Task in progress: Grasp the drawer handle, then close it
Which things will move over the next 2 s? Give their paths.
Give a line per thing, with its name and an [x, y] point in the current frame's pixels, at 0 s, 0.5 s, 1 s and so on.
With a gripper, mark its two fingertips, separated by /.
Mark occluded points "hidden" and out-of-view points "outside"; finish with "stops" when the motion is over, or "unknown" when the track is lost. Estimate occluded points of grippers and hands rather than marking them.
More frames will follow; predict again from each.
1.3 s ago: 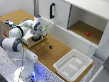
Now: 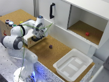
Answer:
wooden drawer with black handle: [32, 36] [30, 34] [27, 32] [24, 30] [23, 29]
gripper: [43, 36]/[41, 35] [41, 35]/[40, 34] [37, 33]/[36, 32] [34, 31]/[33, 30] [32, 30]/[31, 29]

